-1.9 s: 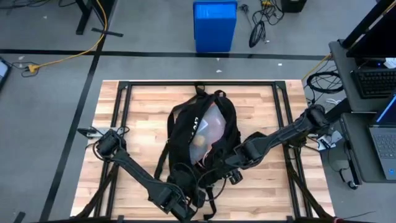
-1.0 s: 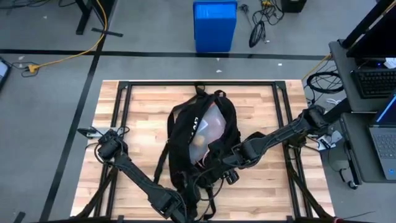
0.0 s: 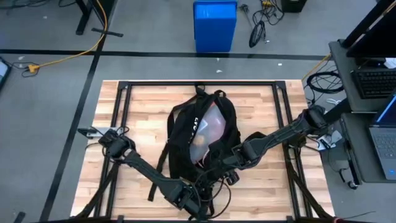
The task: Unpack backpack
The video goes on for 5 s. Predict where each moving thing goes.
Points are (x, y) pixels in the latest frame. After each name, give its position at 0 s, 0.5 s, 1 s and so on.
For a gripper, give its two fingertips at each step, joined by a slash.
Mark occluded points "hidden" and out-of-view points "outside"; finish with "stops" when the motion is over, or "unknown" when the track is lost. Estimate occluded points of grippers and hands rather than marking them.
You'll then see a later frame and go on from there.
black backpack: (203, 140) (201, 140) (195, 141) (191, 144) (191, 144) (191, 144) (191, 144) (191, 143) (191, 141) (185, 151) (181, 159)
left gripper: (196, 175)/(202, 175) (191, 174)/(195, 173) (177, 173)/(181, 173) (168, 176)/(171, 176) (167, 175)/(173, 175) (164, 176)/(175, 176) (164, 176)/(176, 175) (168, 170)/(179, 171) (172, 168)/(177, 169) (167, 179)/(170, 180) (160, 185)/(164, 187)
right gripper: (197, 168)/(200, 172) (195, 167)/(199, 171) (198, 163)/(202, 169) (204, 153)/(209, 160) (207, 140)/(212, 147) (208, 147)/(212, 153) (209, 149)/(213, 155) (209, 149)/(213, 155) (208, 150)/(212, 155) (205, 156)/(209, 161) (205, 160)/(209, 166)

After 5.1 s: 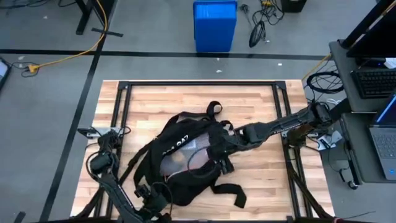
black backpack: (180, 160) (182, 159) (181, 159) (182, 159) (182, 159) (182, 159) (182, 159) (186, 150) (194, 141) stops
left gripper: (159, 186)/(163, 188) (161, 185)/(166, 186) (157, 185)/(165, 185) (158, 190)/(168, 190) (161, 196)/(173, 196) (145, 207)/(159, 209) (154, 191)/(165, 195) (162, 180)/(169, 182) (171, 173)/(176, 175) (162, 185)/(173, 190) (163, 185)/(175, 190)
right gripper: (205, 160)/(210, 167) (193, 178)/(198, 188) (186, 168)/(191, 177) (185, 167)/(189, 174) (184, 169)/(188, 174) (185, 169)/(188, 174) (184, 169)/(187, 173) (188, 158)/(191, 162) (196, 149)/(199, 154) (198, 162)/(203, 170) (195, 167)/(200, 175)

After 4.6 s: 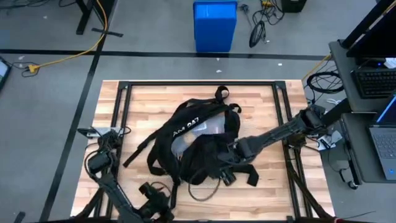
left gripper: (160, 188)/(173, 193) (164, 185)/(175, 189) (167, 181)/(178, 185) (168, 179)/(178, 183) (169, 178)/(178, 180) (170, 177)/(178, 180) (171, 177)/(179, 179) (171, 177)/(179, 179) (171, 177)/(179, 179) (171, 178)/(180, 180) (171, 180)/(180, 182)
right gripper: (199, 164)/(204, 173) (194, 167)/(199, 176) (189, 170)/(194, 179) (185, 172)/(190, 181) (180, 172)/(184, 181) (179, 172)/(183, 178) (179, 172)/(182, 177) (180, 172)/(183, 177) (183, 170)/(187, 177) (184, 168)/(189, 175) (185, 165)/(190, 173)

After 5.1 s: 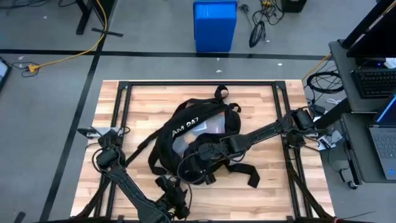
left gripper: (171, 180)/(181, 182) (173, 174)/(182, 176) (174, 168)/(183, 170) (176, 169)/(182, 170) (176, 169)/(180, 170) (177, 169)/(180, 171) (177, 170)/(181, 171) (176, 172)/(180, 174) (175, 178)/(179, 179) stops
right gripper: (185, 165)/(190, 173) (185, 164)/(190, 172) (184, 164)/(189, 172) (185, 164)/(189, 172) (185, 165)/(189, 172) (184, 166)/(187, 171) (185, 166)/(188, 170) (188, 168)/(191, 172) (191, 169)/(194, 175) (191, 174)/(195, 181) (190, 175)/(194, 181)

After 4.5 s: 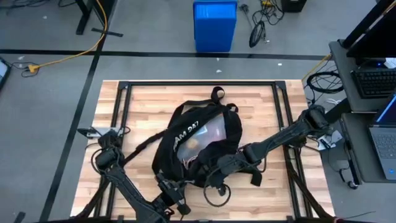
right gripper: (191, 174)/(195, 181) (190, 175)/(194, 181) (189, 175)/(193, 181) (188, 176)/(192, 181) (188, 176)/(191, 181) (187, 176)/(189, 179) (185, 173)/(187, 175) stops

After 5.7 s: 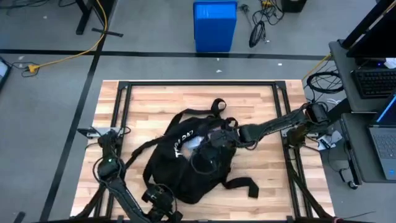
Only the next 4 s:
black backpack: (189, 157) (189, 158) (188, 157) (187, 154) (187, 153) (187, 153) (187, 154) (185, 153) (193, 142)
left gripper: (162, 188)/(166, 189) (160, 191)/(164, 192) (157, 193)/(160, 195) (155, 194)/(159, 196) (155, 195)/(158, 196) (155, 195)/(158, 196) (155, 195)/(158, 196) (158, 191)/(163, 192) (170, 177)/(175, 178)
right gripper: (194, 153)/(196, 155) (204, 131)/(206, 133) (216, 111)/(218, 113) (225, 95)/(227, 97) (229, 90)/(231, 91) (230, 92)/(231, 93) (226, 93)/(228, 94) (231, 84)/(231, 92) (232, 141)/(242, 151)

